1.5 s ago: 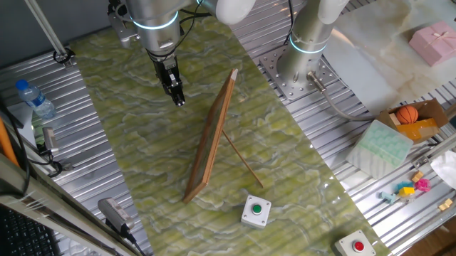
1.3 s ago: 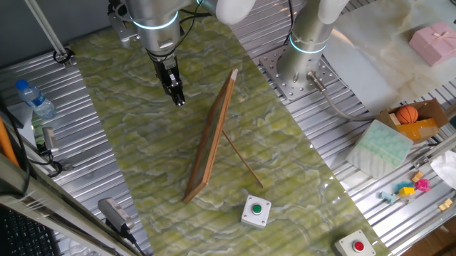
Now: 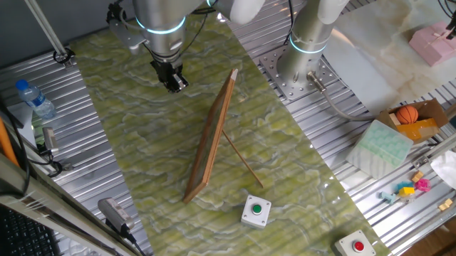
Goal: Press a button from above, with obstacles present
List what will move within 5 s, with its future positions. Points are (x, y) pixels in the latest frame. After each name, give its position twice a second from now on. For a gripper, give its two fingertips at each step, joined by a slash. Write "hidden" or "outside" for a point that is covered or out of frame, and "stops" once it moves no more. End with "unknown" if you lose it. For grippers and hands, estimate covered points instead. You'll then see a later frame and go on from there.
pink lid with bow: (437, 40) (437, 40) (437, 40) (437, 40) (437, 39) (437, 39) (436, 36) (438, 30) (437, 35) stops
pink gift box: (433, 46) (433, 46) (433, 46) (433, 46) (434, 45) (434, 45) (434, 41) (436, 35) (435, 40) (434, 41) (432, 43)
gripper: (174, 94)/(170, 89) (171, 91)/(171, 91) (176, 90)/(176, 90) (182, 97)/(182, 97) (183, 105)/(183, 105) (183, 109)/(183, 109) (183, 108)/(183, 108) (198, 109)/(198, 109) (216, 118)/(216, 118) (226, 140)/(226, 140) (229, 142)/(229, 142)

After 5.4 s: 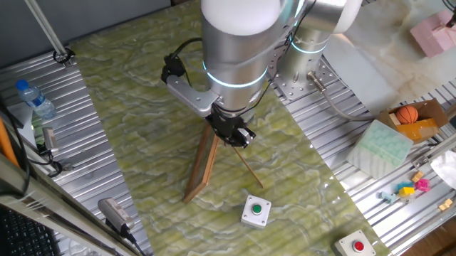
pink lid with bow: (435, 33) (437, 33) (439, 33) (440, 33) (446, 26) (452, 21) (455, 15) (455, 15) (455, 19) (455, 23) (451, 25)
gripper: (228, 143)/(228, 143) (237, 149)/(237, 149) (252, 164)/(252, 164) (255, 172)/(255, 172) (254, 175)/(254, 175) (255, 176)/(255, 176) (267, 191)/(267, 191) (267, 206)/(265, 204) (270, 214)/(260, 205) (274, 213)/(260, 201) (276, 213)/(259, 199)

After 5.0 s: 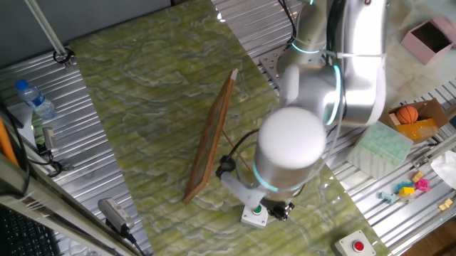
gripper: (276, 213)/(259, 199) (274, 210)/(260, 200) (276, 215)/(259, 202) (274, 218)/(258, 204) (273, 220)/(257, 205) (273, 222)/(258, 207) (272, 223)/(257, 208) (272, 224)/(257, 209) (272, 225)/(258, 210) (273, 223)/(257, 209) (277, 227)/(262, 212)

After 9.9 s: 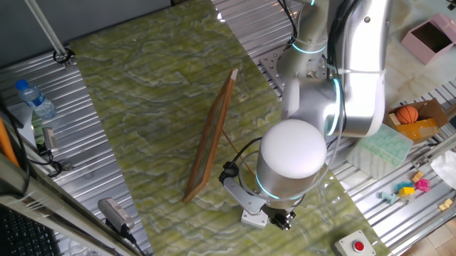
pink lid with bow: (447, 27) (447, 27) (447, 27) (447, 27) (446, 27) (439, 29) (435, 30) (441, 24) (446, 26) hidden hidden
pink gift box: (427, 43) (427, 43) (427, 43) (427, 43) (427, 43) (427, 43) (431, 38) (438, 31) (443, 31) hidden hidden
gripper: (277, 222)/(261, 206) (276, 212)/(261, 199) (276, 198)/(268, 191) (271, 183)/(271, 183) (271, 184)/(271, 184) (271, 185)/(271, 185) (270, 183)/(270, 183) (275, 181)/(275, 181) stops

